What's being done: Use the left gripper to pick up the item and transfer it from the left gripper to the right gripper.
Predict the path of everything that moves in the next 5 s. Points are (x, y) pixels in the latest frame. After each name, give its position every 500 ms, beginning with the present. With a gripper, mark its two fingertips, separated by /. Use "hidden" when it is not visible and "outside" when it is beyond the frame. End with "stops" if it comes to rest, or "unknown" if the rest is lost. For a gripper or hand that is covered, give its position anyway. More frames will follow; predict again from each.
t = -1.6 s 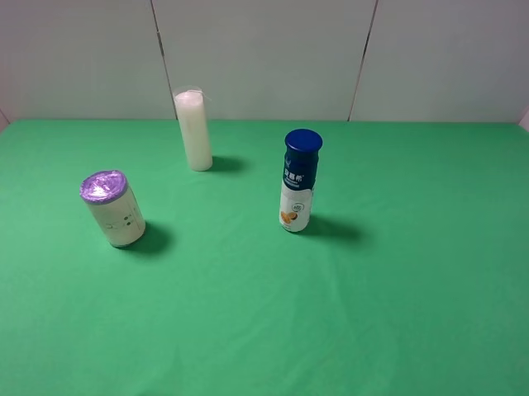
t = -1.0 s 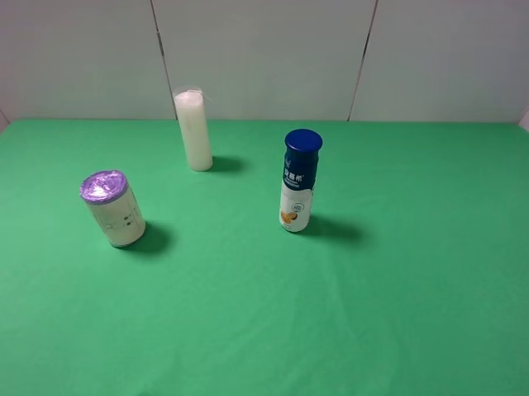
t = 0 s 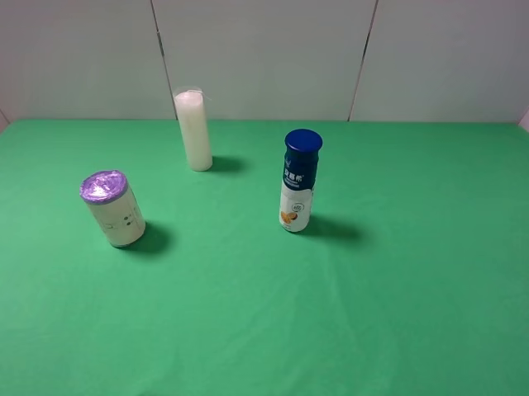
purple bag roll with white label: (113, 209) (113, 209) (113, 209) (113, 209) (113, 209) (113, 209) (113, 209) (113, 209) (114, 209) (113, 201) (108, 182)
left gripper: outside outside outside outside (68, 192)/(134, 196) (78, 199)/(143, 203) (84, 209)/(144, 214) (87, 213)/(143, 217) (92, 213)/(138, 216) (92, 205)/(133, 207) (86, 185)/(129, 186)

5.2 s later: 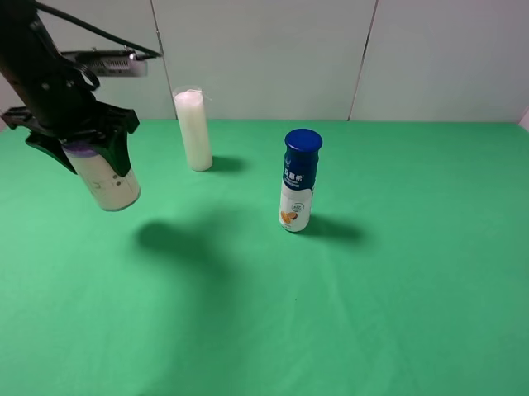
purple bag roll with white label: (101, 171) (123, 158) (144, 146) (186, 131) (247, 113) (285, 99) (317, 115) (342, 137) (358, 145) (368, 147) (366, 149)
left gripper: (79, 172)/(124, 175) (100, 161)/(146, 160) (121, 149)/(168, 145) (162, 138)/(211, 125) (222, 128)/(272, 101) (259, 117)/(309, 77) (287, 130)/(342, 92) (310, 149)/(369, 116) (326, 161)/(385, 126) (337, 164)/(397, 128) (335, 165)/(396, 131)
right gripper: outside outside outside outside (493, 125)/(527, 92) (474, 140)/(527, 98) (439, 147)/(494, 98) (402, 157)/(449, 105) (370, 180)/(413, 127) (347, 194)/(393, 137) (328, 204)/(381, 139)

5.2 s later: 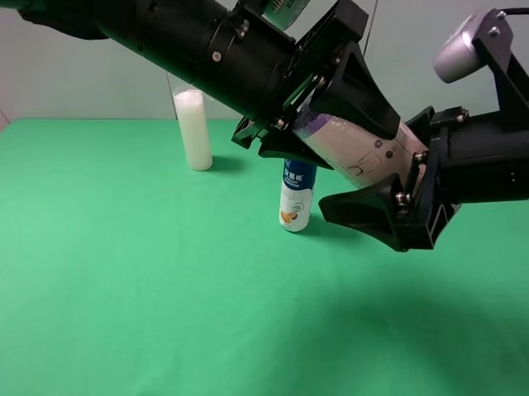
purple bag roll with white label: (365, 150) (364, 149) (364, 146) (364, 143) (364, 139) (366, 134) (366, 129) (367, 123) (368, 120) (369, 117) (369, 116)
left gripper: (334, 165)/(395, 132) (333, 164)/(395, 131) (329, 163)/(409, 117) (308, 158)/(393, 107) (277, 149)/(353, 102) (203, 114)/(270, 75) (81, 106)/(147, 87) outside outside outside outside
right gripper: (321, 208)/(376, 140) (329, 195)/(368, 145) (331, 192)/(366, 146) (331, 192)/(366, 146) (331, 192)/(366, 146) (333, 186)/(367, 142) (334, 180)/(368, 139) (335, 174)/(368, 135) (335, 171)/(369, 132) (336, 167)/(370, 130) (336, 166)/(370, 130)

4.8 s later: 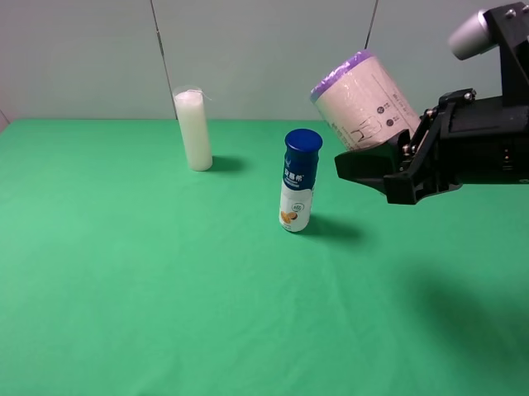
purple bag roll with white label: (369, 116) (370, 116) (388, 120) (436, 157) (431, 203) (426, 223) (423, 232) (424, 237) stops
right gripper: (336, 166)/(370, 130) (337, 166)/(371, 130) (353, 161)/(388, 131) (405, 188)/(439, 161) (406, 227)/(440, 205) (403, 245)/(437, 224) (401, 254)/(436, 233) (395, 256)/(443, 230) (390, 255)/(448, 223) (408, 225)/(462, 194) (447, 194)/(492, 163)

